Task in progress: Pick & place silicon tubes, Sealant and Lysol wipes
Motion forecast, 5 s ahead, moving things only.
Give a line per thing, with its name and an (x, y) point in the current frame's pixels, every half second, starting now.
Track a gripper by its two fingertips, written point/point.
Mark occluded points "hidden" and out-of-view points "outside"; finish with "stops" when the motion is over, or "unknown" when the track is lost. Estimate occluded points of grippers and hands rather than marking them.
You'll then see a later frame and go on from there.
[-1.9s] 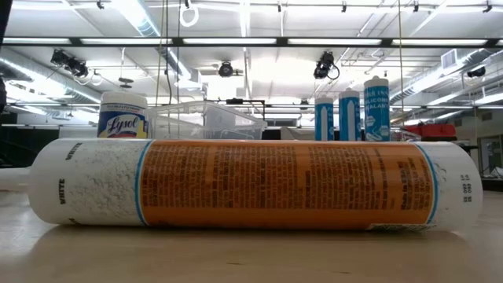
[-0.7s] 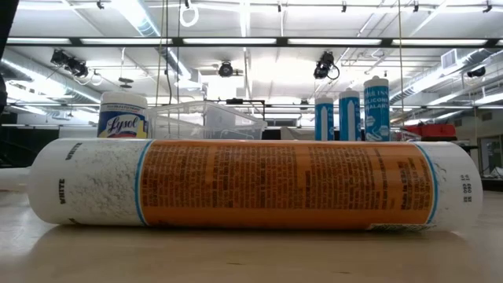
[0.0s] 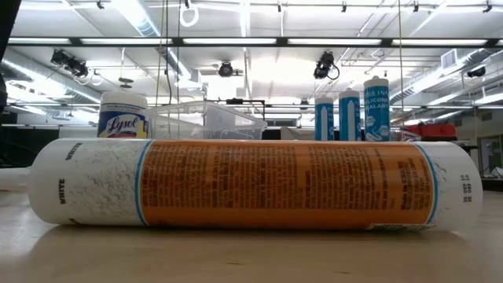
orange and white caulk tube: hidden hidden hidden hidden hidden (265, 11) (251, 43) (237, 74) (226, 105) (230, 125) (228, 131)
robot's left gripper: outside outside outside outside outside outside (241, 4)/outside (223, 44)/(234, 37) (231, 72)/(242, 67) (234, 94)/(245, 91) (233, 104)/(244, 103)
robot's right gripper: outside outside outside outside outside outside outside (301, 1)/(304, 8) (291, 12)/(293, 18) (290, 17)/(292, 23) (293, 28)/(296, 34)

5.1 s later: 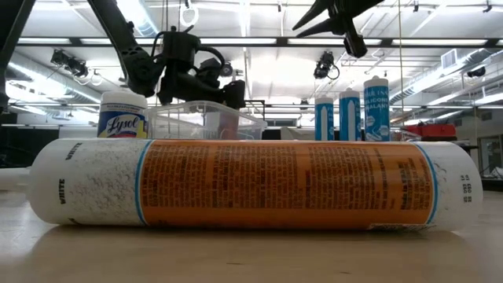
robot's left gripper: (232, 105)/(245, 103) (230, 111)/(244, 109) (228, 99)/(245, 97) (217, 58)/(236, 54) (211, 7)/outside (204, 19)/(177, 14) (209, 96)/(166, 102) (214, 149)/(170, 156) (215, 178)/(171, 187) (204, 188)/(168, 195) (198, 176)/(163, 180)
robot's right gripper: (293, 30)/(296, 36) (293, 31)/(296, 37) (293, 29)/(296, 36) (290, 24)/(293, 30) (284, 5)/(286, 12) outside/(287, 5) outside outside stops

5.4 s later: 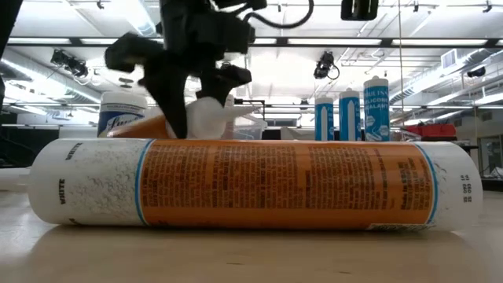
orange and white caulk tube: (173, 130) (207, 68) (244, 28) (284, 21) (292, 12) (290, 7) (305, 14) (248, 4) (226, 35) (204, 65) (192, 88)
robot's left gripper: (213, 139)/(185, 140) (250, 71)/(238, 61) outside outside outside outside outside outside (230, 16)/(241, 6) (209, 38)/(221, 31) (198, 60)/(210, 55)
robot's right gripper: outside outside outside outside outside (359, 8)/(359, 8) outside outside outside (367, 2)/(367, 2) (367, 4)/(367, 4)

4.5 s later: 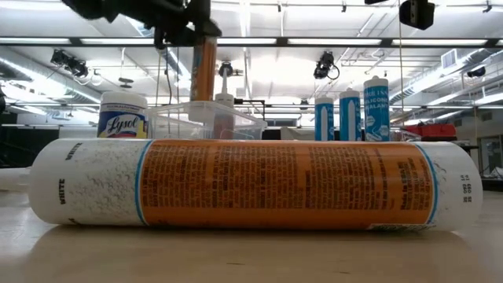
orange and white caulk tube: (204, 65) (192, 88) (186, 106) (189, 119) (193, 127) (192, 129) (191, 130) (189, 130) (185, 129) stops
robot's left gripper: (209, 38)/(221, 31) (198, 60)/(210, 55) (190, 75)/(202, 70) (198, 87)/(210, 83) (200, 95)/(213, 92) (199, 97)/(211, 94) (199, 100)/(211, 97) (197, 101)/(212, 97) (195, 88)/(215, 84) (181, 57)/(203, 52) outside
robot's right gripper: (367, 2)/(367, 2) (367, 4)/(367, 4) (358, 7)/(358, 7) (352, 6)/(352, 6) (353, 2)/(353, 2) (351, 0)/(351, 0) (351, 0)/(351, 0) outside outside outside outside

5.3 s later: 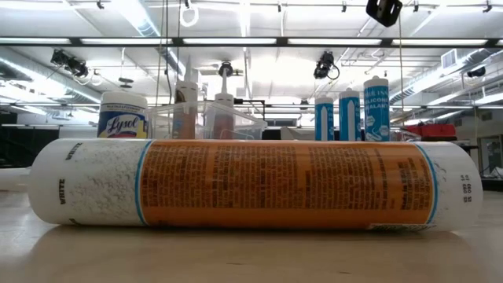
orange and white caulk tube: (248, 185) (248, 185) (248, 185) (248, 185) (248, 185) (239, 185) (247, 181) (269, 176) (287, 177) (302, 182) (292, 181)
robot's left gripper: outside outside (44, 38)/outside (23, 58)/outside (31, 60)/outside (43, 64)/outside (50, 66)/(0, 20) (47, 67)/(2, 19) (65, 65)/(40, 24) (75, 63)/(55, 23) (75, 62)/(58, 20)
robot's right gripper: outside outside outside/(384, 54) (397, 65)/(380, 144) (375, 102)/(355, 159) (385, 140)/(352, 177) (397, 182)/(363, 203) (404, 187)/(387, 207) (386, 133)/(382, 159) (396, 158)/(377, 181) (383, 210)/(366, 216)

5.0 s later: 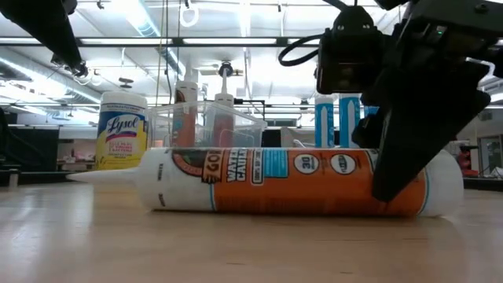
orange and white caulk tube: (292, 181) (314, 146) (310, 58) hidden hidden hidden hidden hidden hidden hidden (231, 5)
robot's left gripper: (75, 62)/(58, 20) (92, 59)/(87, 20) (133, 23)/outside outside outside outside outside outside outside outside outside
robot's right gripper: (383, 210)/(366, 216) (385, 166)/(380, 184) (346, 55)/(353, 87) outside/(322, 4) outside outside outside outside outside outside outside

